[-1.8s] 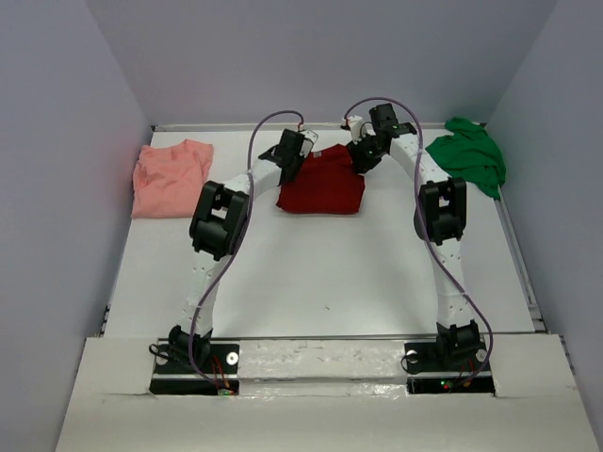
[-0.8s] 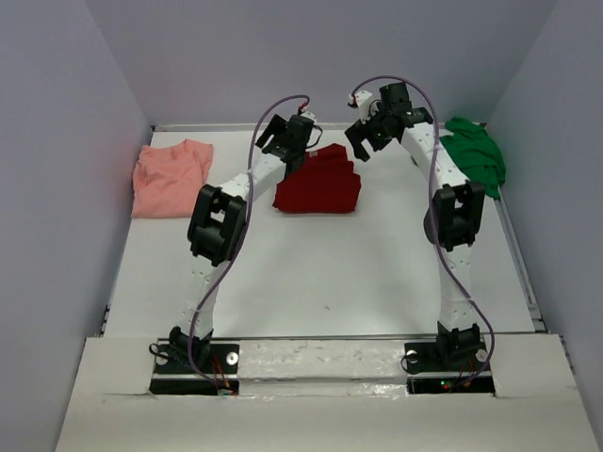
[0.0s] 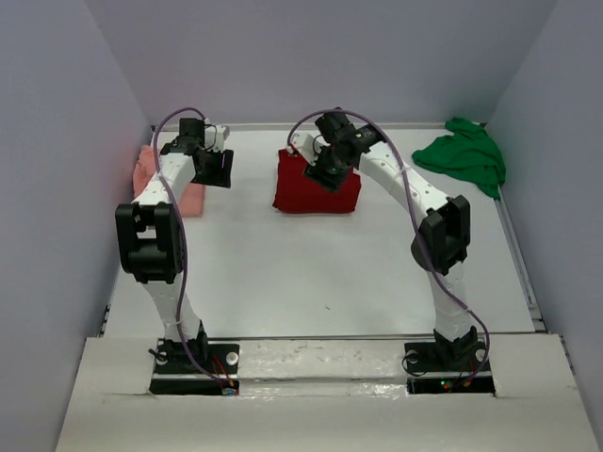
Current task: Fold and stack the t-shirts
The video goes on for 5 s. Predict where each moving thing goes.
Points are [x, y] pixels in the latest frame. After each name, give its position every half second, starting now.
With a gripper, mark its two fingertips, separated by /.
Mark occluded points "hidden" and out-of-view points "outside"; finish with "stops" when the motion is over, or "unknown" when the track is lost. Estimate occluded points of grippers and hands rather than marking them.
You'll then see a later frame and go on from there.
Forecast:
left gripper: [217, 186]/[229, 188] [208, 182]/[221, 184] [204, 181]/[217, 183] [203, 181]/[216, 182] [203, 180]/[216, 181] [203, 180]/[216, 181] [203, 180]/[216, 181] [206, 182]/[220, 183] stops
right gripper: [325, 186]/[335, 191] [316, 188]/[325, 192] [294, 197]/[304, 200] [282, 202]/[293, 205] [291, 205]/[301, 208] [305, 209]/[314, 213] [308, 202]/[318, 207] [312, 205]/[321, 210] [312, 208]/[321, 214] [307, 223]/[314, 218] [304, 231]/[311, 224]

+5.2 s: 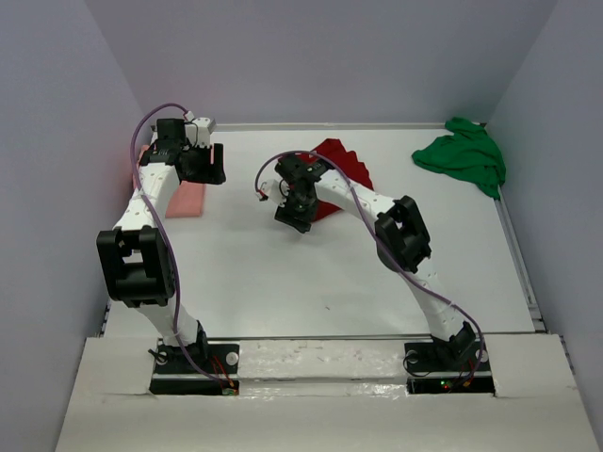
left gripper: [208, 183]/[222, 184] [213, 184]/[227, 185] [213, 184]/[227, 185] [213, 184]/[227, 185] [222, 185]/[235, 186] [240, 195]/[255, 194] [261, 203]/[272, 198] [273, 189]/[279, 179] [297, 199]/[299, 188] [297, 196]/[299, 186] [301, 191]/[301, 183]
right gripper: [303, 234]/[310, 227] [304, 226]/[312, 220] [305, 229]/[312, 223] [304, 225]/[312, 223] [307, 216]/[311, 215] [312, 210]/[316, 209] [311, 196]/[315, 194] stops

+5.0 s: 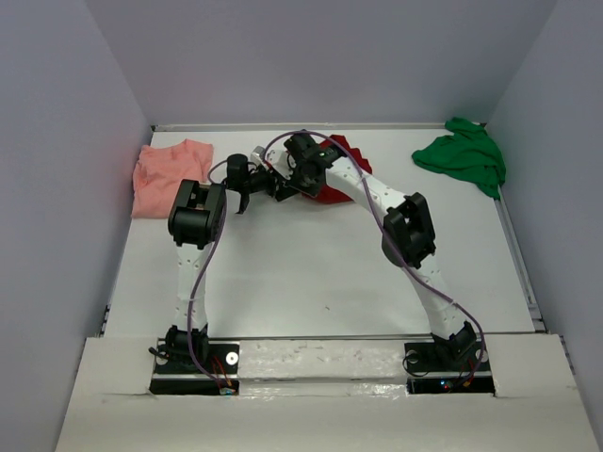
dark red t-shirt: [331, 170] [332, 169] [332, 169] [333, 169] [333, 168] [333, 167] [330, 167] [325, 169] [319, 170] [303, 172] [288, 175]
left gripper: [301, 191]/[301, 183] [304, 193]/[305, 184] [304, 192]/[305, 183] [304, 190]/[305, 181] [306, 189]/[306, 179] [307, 189]/[306, 179] [307, 187]/[306, 178] [300, 185]/[299, 178] [293, 182]/[293, 178] [278, 180]/[278, 177] [260, 187]/[262, 185]
right gripper: [312, 196]/[316, 194] [315, 194]/[318, 192] [315, 194]/[318, 192] [316, 190]/[319, 188] [316, 187]/[320, 186] [318, 184]/[321, 183] [319, 186]/[324, 183] [319, 192]/[325, 185] [319, 198]/[327, 187] [333, 197]/[340, 184] [352, 198]/[360, 184]

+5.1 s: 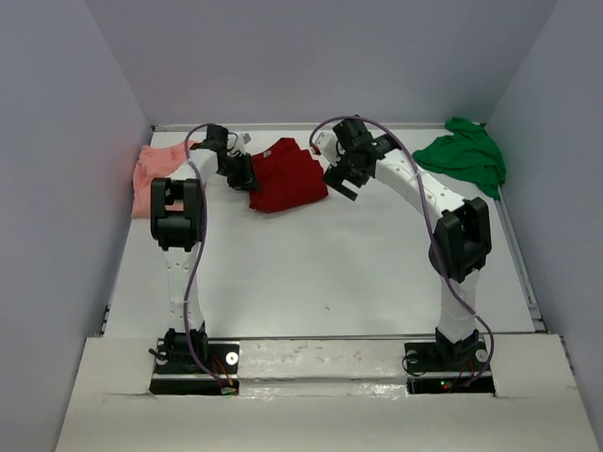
dark red t-shirt: [285, 176] [245, 182] [225, 183] [207, 187] [202, 187] [193, 184] [190, 180] [188, 174] [190, 169] [187, 168] [179, 170]
left gripper: [256, 188]/[259, 186] [216, 185]/[220, 184] [199, 185]/[204, 184] [184, 186]/[188, 186] [181, 182]/[186, 182] [173, 165]/[177, 165] [173, 152]/[176, 151] [173, 137]/[176, 134] [177, 131]/[180, 128] [171, 134]/[173, 130] [157, 139]/[160, 135]
right gripper: [355, 199]/[364, 185] [362, 201]/[370, 186] [362, 201]/[370, 186] [362, 201]/[370, 186] [363, 202]/[372, 188] stops

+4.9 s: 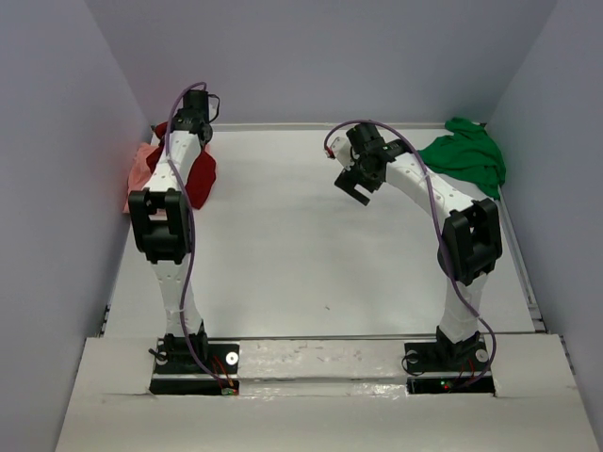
dark red t-shirt: [182, 169] [170, 170] [169, 175] stops
left gripper: [161, 137]/[164, 134] [141, 147]/[144, 142] [140, 159]/[142, 153] [139, 163]/[141, 157] [135, 165]/[138, 163] [130, 163]/[135, 169] [122, 157]/[132, 165] [115, 115]/[131, 121] [171, 161]/[184, 165] [160, 164]/[174, 167] [141, 164]/[154, 165]
right gripper: [367, 203]/[375, 189] [367, 205]/[376, 192] [368, 208]/[376, 195] [371, 210]/[378, 197] [375, 212]/[383, 198] [381, 214]/[388, 200] [384, 212]/[391, 199] [384, 211]/[392, 198] [399, 209]/[406, 202] [408, 212]/[414, 207] [409, 213]/[416, 208]

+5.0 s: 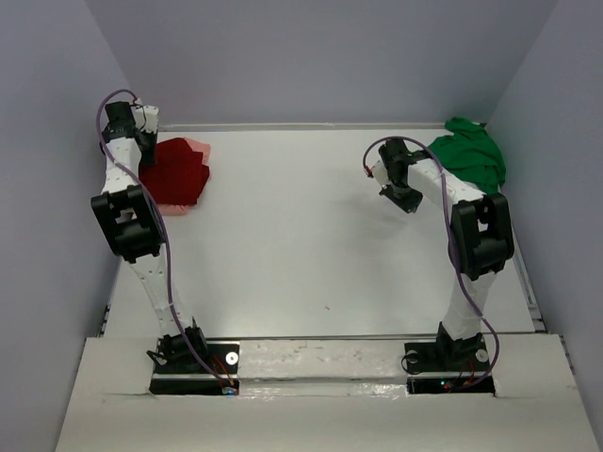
left gripper: [141, 164]/[154, 165] [142, 159]/[153, 160] [141, 154]/[150, 155] [140, 148]/[149, 149] [138, 140]/[149, 141] [137, 167]/[147, 168] [135, 186]/[144, 187] [133, 202]/[142, 203] [113, 169]/[125, 169] [130, 170]/[153, 171] [177, 207]/[196, 209]
right gripper: [409, 213]/[416, 208] [408, 214]/[416, 209] [408, 216]/[415, 212] [408, 218]/[415, 215] [409, 217]/[416, 213] [410, 218]/[417, 215] [409, 220]/[416, 217] [409, 220]/[416, 217] [410, 218]/[416, 214] [412, 230]/[423, 218] [418, 239]/[435, 232]

